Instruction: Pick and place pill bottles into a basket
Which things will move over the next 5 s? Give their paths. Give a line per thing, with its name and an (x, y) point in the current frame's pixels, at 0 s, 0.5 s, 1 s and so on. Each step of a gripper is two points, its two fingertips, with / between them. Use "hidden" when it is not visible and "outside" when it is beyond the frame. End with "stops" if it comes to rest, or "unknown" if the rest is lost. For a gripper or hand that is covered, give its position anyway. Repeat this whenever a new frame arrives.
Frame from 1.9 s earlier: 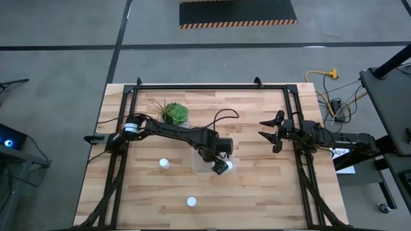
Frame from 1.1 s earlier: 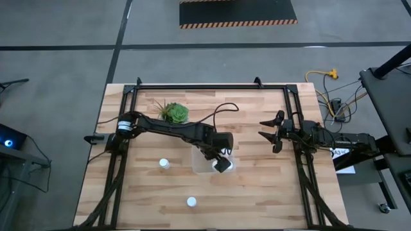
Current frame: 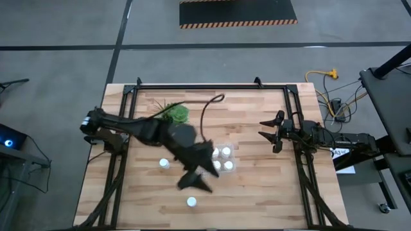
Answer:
robot's left gripper: (219, 176)/(213, 191) (206, 201)/(198, 216) (193, 203)/(189, 218) (193, 193)/(190, 208) (196, 187)/(195, 202) (195, 194)/(194, 209) (194, 194)/(195, 209) (193, 194)/(194, 208) (189, 192)/(190, 205) (193, 197)/(193, 205) (194, 198)/(194, 205)

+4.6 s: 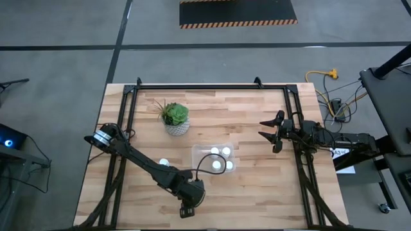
robot's left gripper: (193, 197)/(193, 205) (195, 198)/(196, 205) (201, 187)/(202, 194) (210, 171)/(212, 177) (209, 157)/(211, 163) (205, 149)/(207, 155) (206, 150)/(207, 156) (203, 148)/(205, 154) stops

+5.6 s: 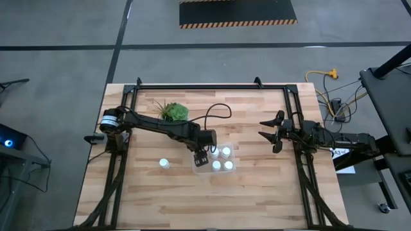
robot's left gripper: (201, 145)/(203, 153) (203, 144)/(207, 153) (200, 141)/(204, 150) (185, 146)/(187, 156) (173, 148)/(176, 159) (166, 148)/(170, 157) (159, 158)/(168, 160) stops

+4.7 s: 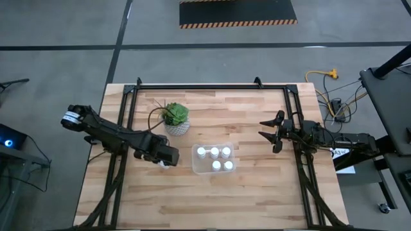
white pill bottle: (164, 164) (164, 164) (164, 164) (164, 164) (164, 164) (168, 165) (182, 166) (196, 167) (202, 167) hidden hidden
robot's left gripper: (158, 159)/(168, 161) (160, 160)/(169, 162) (159, 160)/(168, 162) (160, 161)/(169, 163) (160, 161)/(169, 164) (166, 163)/(171, 165) (181, 164)/(185, 167) (190, 164)/(194, 167) (196, 163)/(199, 167) (194, 160)/(197, 165) (197, 162)/(200, 169)

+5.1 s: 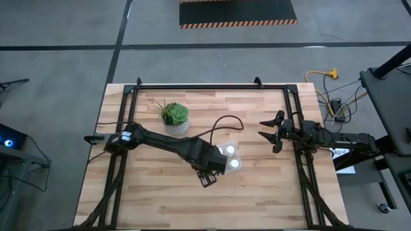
robot's left gripper: (200, 162)/(203, 169) (206, 156)/(210, 162) (206, 160)/(210, 166) (204, 163)/(207, 169) (202, 164)/(207, 171) (218, 163)/(220, 172) (221, 158)/(221, 169) (225, 154)/(224, 166) (234, 153)/(233, 165) (223, 141)/(220, 153) (189, 131)/(187, 143)

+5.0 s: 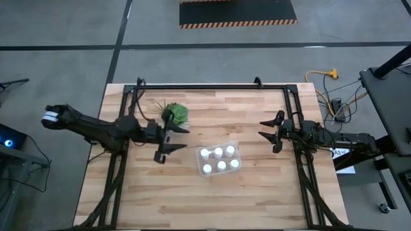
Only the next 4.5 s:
robot's left gripper: (189, 131)/(187, 143) (170, 129)/(168, 141) (149, 129)/(145, 140) (139, 134)/(135, 145) (160, 142)/(157, 151) (166, 147)/(163, 156) (162, 138)/(161, 147) (162, 136)/(161, 146) (165, 139)/(164, 148) (165, 138)/(164, 148)

